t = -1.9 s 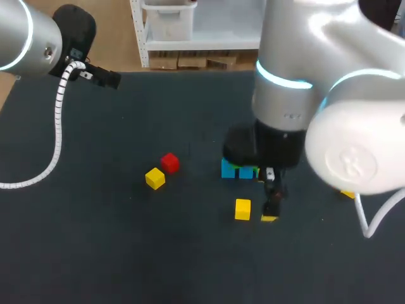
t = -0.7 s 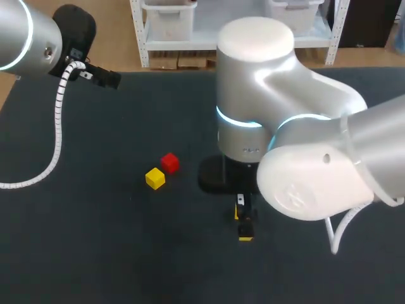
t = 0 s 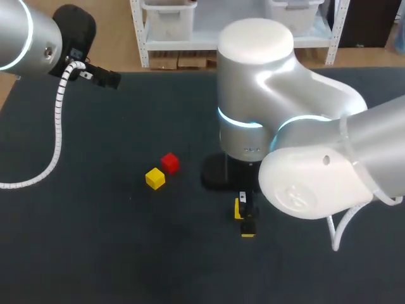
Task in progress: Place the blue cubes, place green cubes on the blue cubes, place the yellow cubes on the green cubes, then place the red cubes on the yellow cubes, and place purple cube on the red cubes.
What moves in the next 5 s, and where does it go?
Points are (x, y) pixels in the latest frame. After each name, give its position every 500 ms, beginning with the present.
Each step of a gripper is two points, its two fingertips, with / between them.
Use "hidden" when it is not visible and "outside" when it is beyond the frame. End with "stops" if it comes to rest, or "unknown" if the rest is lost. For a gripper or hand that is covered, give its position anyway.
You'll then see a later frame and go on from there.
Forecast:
yellow cube: (242, 210) (242, 210) (242, 213) (242, 217) (242, 219) (250, 188) (250, 164) (248, 154) (246, 152) stops
robot's right gripper: (248, 235)/(246, 200) (245, 232)/(243, 197) (246, 235)/(244, 200) (244, 226)/(243, 209) (244, 224)/(242, 212) (255, 192)/(254, 180) (251, 167)/(250, 155) (250, 157)/(249, 146) (249, 157)/(247, 146) stops

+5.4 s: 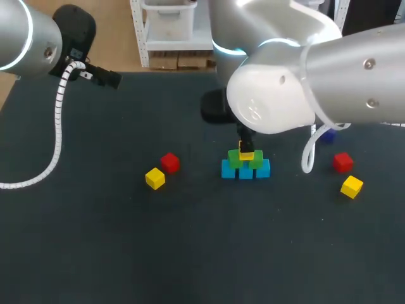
robot's right gripper: (248, 155)/(246, 145) (248, 162)/(246, 140) (255, 158)/(254, 128) (284, 161)/(290, 130) (305, 171)/(313, 139) (312, 188)/(325, 156) (329, 202)/(348, 174) (346, 205)/(365, 179) (344, 201)/(360, 174) (339, 199)/(355, 174) (345, 192)/(351, 184)

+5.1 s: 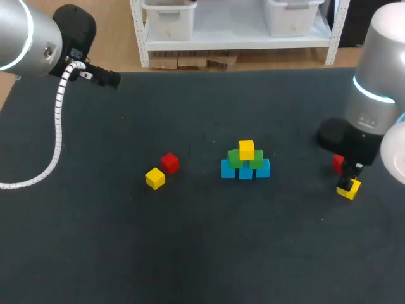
yellow cube: (350, 189) (327, 165) (299, 146) (282, 142) (271, 145) (266, 148) (265, 149) (264, 149) stops
robot's right gripper: (344, 192)/(349, 183) (323, 171)/(323, 160) (296, 154)/(295, 142) (279, 148)/(277, 137) (266, 152)/(264, 141) (263, 156)/(261, 146) (262, 156)/(260, 145) (261, 156)/(259, 145) (260, 157)/(258, 146) (260, 160)/(257, 146) (264, 164)/(260, 136)

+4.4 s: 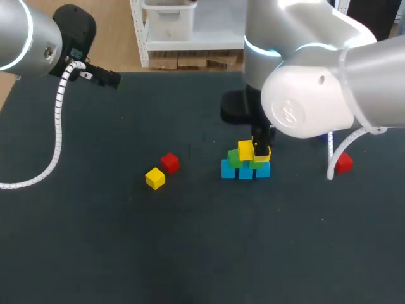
robot's right gripper: (259, 158)/(257, 147) (263, 165)/(258, 136) (265, 156)/(263, 144) (264, 156)/(262, 144) (263, 156)/(261, 146) (262, 156)/(260, 146) (261, 161)/(258, 143) (272, 159)/(270, 130) (303, 152)/(305, 121) (338, 150)/(344, 119) (351, 158)/(357, 125)

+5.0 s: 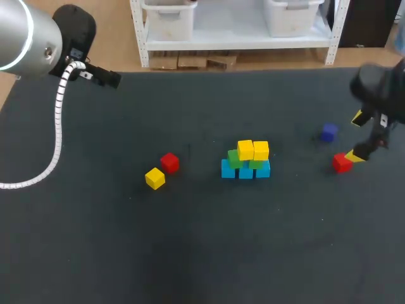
robot's left gripper: (80, 64)/(116, 81) (80, 64)/(116, 81) (80, 64)/(116, 81) (80, 64)/(116, 81) (80, 64)/(116, 81) (80, 64)/(116, 81) (80, 64)/(116, 81) (80, 64)/(116, 81) (88, 78)/(122, 97) (125, 122)/(154, 145) (140, 154)/(166, 178)
robot's right gripper: (351, 158)/(357, 125) (350, 157)/(356, 125) (338, 146)/(347, 115) (332, 119)/(347, 90) (338, 93)/(356, 66) stops

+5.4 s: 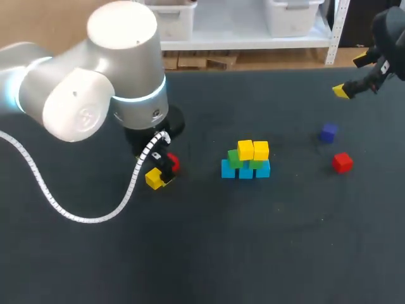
yellow cube: (155, 179) (155, 175) (160, 169) (164, 182) (162, 189) (163, 192) (163, 193) (162, 182) (160, 156) (179, 132) (208, 132)
robot's left gripper: (143, 162)/(164, 182) (150, 171)/(158, 178) (160, 162)/(165, 172) (168, 176)/(168, 187) (165, 182)/(165, 196) (156, 169)/(159, 200) (160, 179)/(166, 203) (159, 185)/(163, 195) (157, 147)/(158, 159) (177, 124)/(177, 135) (207, 124)/(206, 134)

